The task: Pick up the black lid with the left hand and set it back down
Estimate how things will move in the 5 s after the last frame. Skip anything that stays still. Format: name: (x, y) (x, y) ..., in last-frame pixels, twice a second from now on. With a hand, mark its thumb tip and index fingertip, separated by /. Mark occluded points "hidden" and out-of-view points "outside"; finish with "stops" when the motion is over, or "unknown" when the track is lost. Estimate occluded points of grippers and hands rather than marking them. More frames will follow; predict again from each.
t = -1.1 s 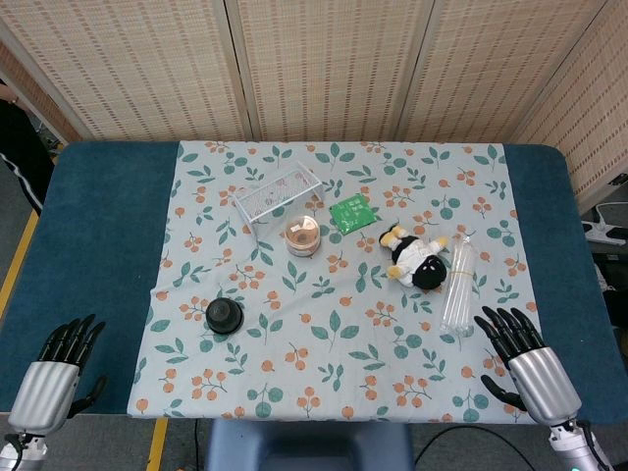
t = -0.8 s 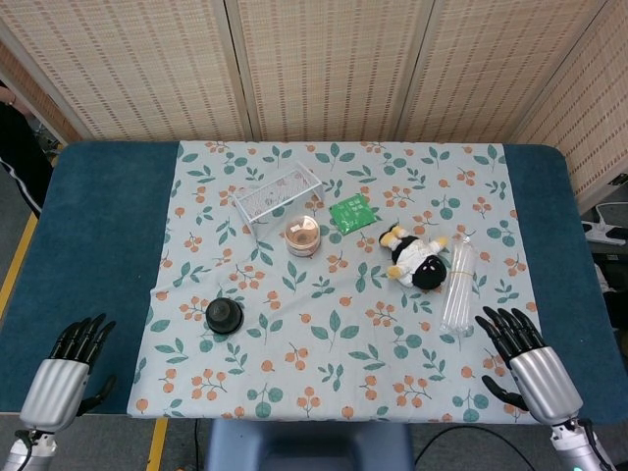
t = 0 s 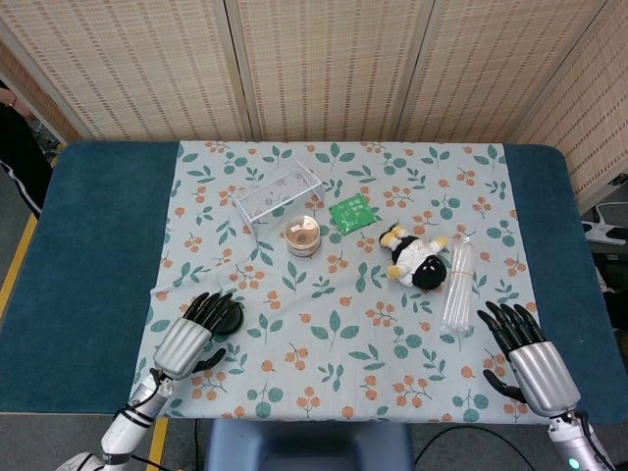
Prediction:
black dome lid: (224, 314) (224, 314) (224, 314) (217, 304) (195, 284) (177, 268) (191, 280) (218, 310) (229, 316) (232, 320) (233, 321)
black round base with dice: (225, 317) (225, 317) (225, 317) (218, 306) (197, 282) (181, 264) (195, 279) (219, 312) (230, 318) (234, 321) (234, 322)
left hand: (224, 349)/(237, 303) (231, 344)/(247, 301) (233, 331)/(245, 288) (224, 323)/(230, 284) (210, 300)/(195, 266) (189, 283)/(174, 250) (194, 297)/(201, 259) (221, 327)/(236, 291) (232, 333)/(253, 294) (234, 353)/(258, 309) (234, 344)/(253, 295)

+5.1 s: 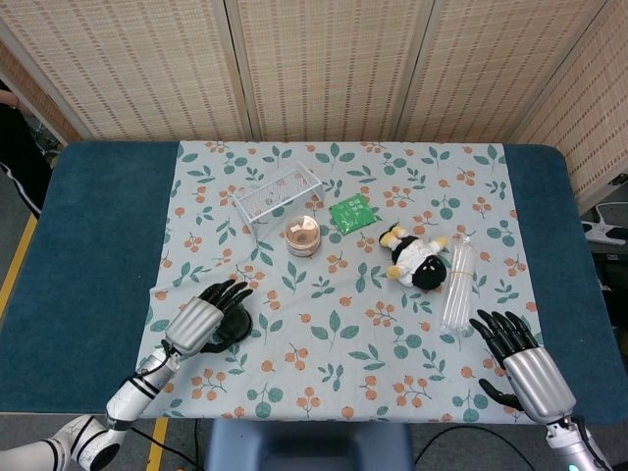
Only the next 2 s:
black dome lid: (233, 321) (233, 320) (234, 318) (215, 302) (192, 303)
left hand: (234, 340)/(252, 290) (229, 339)/(238, 301) (230, 337)/(240, 299) (213, 320)/(220, 287) (193, 319)/(198, 290)

